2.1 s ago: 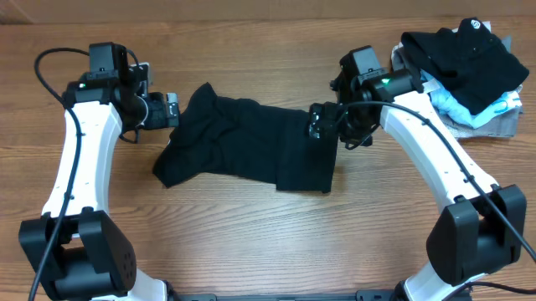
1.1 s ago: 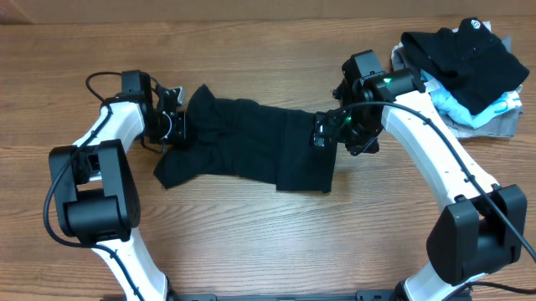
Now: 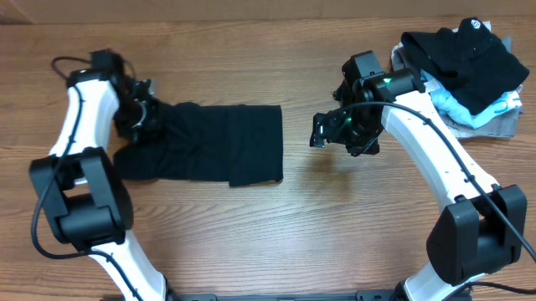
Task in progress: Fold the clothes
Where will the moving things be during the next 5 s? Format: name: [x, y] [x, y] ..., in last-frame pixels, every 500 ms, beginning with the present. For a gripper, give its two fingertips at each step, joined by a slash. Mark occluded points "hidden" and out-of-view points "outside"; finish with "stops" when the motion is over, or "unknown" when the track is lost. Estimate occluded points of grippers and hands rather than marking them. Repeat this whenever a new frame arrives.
black garment: [202, 143] [261, 143] [264, 143] [253, 138] [237, 137] [265, 141] [271, 140] stops
robot's left gripper: [162, 131]/[163, 131] [249, 123]/[250, 123] [236, 115]/[237, 115] [204, 99]/[205, 99] [182, 102]/[183, 102] [242, 100]/[243, 101] [275, 115]/[276, 115] [266, 103]/[306, 110] [170, 40]/[222, 34] [137, 55]/[189, 47] [137, 57]/[189, 49]
robot's right gripper: [312, 145]/[348, 150] [312, 146]/[348, 151] [329, 125]/[331, 125] [299, 135]/[299, 135] [287, 149]/[287, 149] [286, 150]/[286, 150] [312, 118]/[312, 118] [369, 96]/[380, 109] [315, 126]/[336, 133] [260, 140]/[287, 148] [295, 155]/[295, 155]

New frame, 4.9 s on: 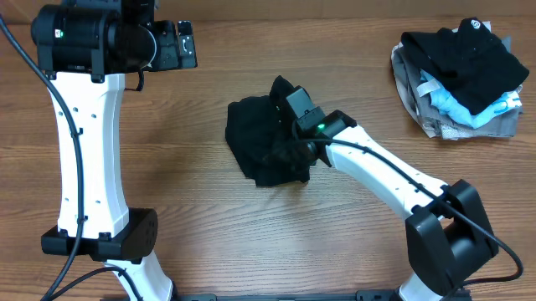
black garment: [270, 136] [289, 142] [289, 142] [289, 142] [296, 143] [296, 143] [296, 143] [296, 143] [297, 143] [297, 143] [274, 150]
robot's left gripper: [137, 57]/[189, 49] [143, 63]/[193, 58] stops
robot's right gripper: [284, 151]/[284, 151] [321, 171]/[334, 177] [296, 146]/[325, 149] [314, 165]/[314, 165] [335, 172]/[359, 176] [309, 112]/[338, 111] [328, 109]/[337, 108] [338, 100]/[338, 100] [340, 117]/[369, 125] [316, 143]/[343, 149] [283, 155]/[284, 155]

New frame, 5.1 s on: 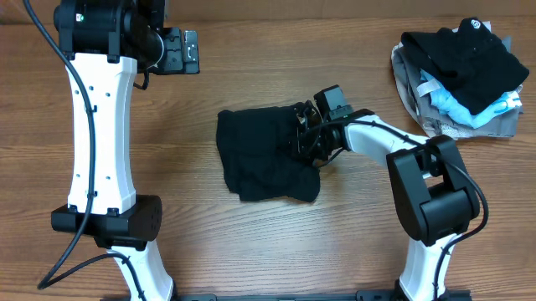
black garment: [268, 152] [326, 87] [419, 38] [485, 34] [487, 52] [485, 65] [482, 65] stops
robot's right gripper: [284, 154]/[285, 154] [333, 71]/[334, 72] [457, 3]/[457, 5] [506, 15]/[506, 17] [486, 48]/[484, 75] [480, 90]/[491, 125] [509, 45]/outside [468, 50]/[506, 65] [455, 53]/[490, 69] outside/[533, 1] [402, 28]/[433, 39]

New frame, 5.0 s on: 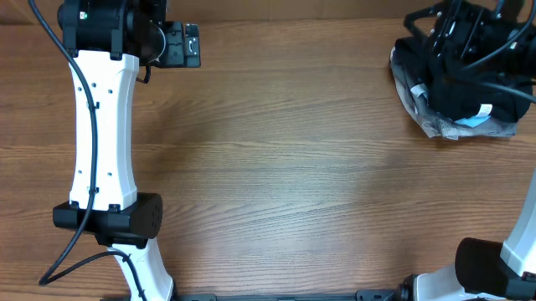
robot's left gripper: [143, 55]/[193, 52] [143, 55]/[193, 52] [143, 55]/[193, 52] [142, 55]/[193, 52] [142, 55]/[193, 52] [142, 55]/[192, 52] [142, 55]/[193, 52] [141, 53]/[192, 50] [102, 15]/[164, 8] [129, 127]/[178, 125] [144, 176]/[182, 171]
robot's right gripper: [405, 26]/[437, 37] [403, 41]/[446, 39] [396, 68]/[452, 56] [372, 164]/[415, 152] [374, 174]/[416, 166] stops

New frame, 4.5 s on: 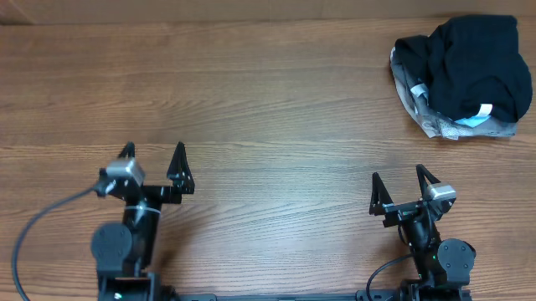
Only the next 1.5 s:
robot's left gripper: [131, 135]/[178, 133] [145, 178]/[183, 172] stops

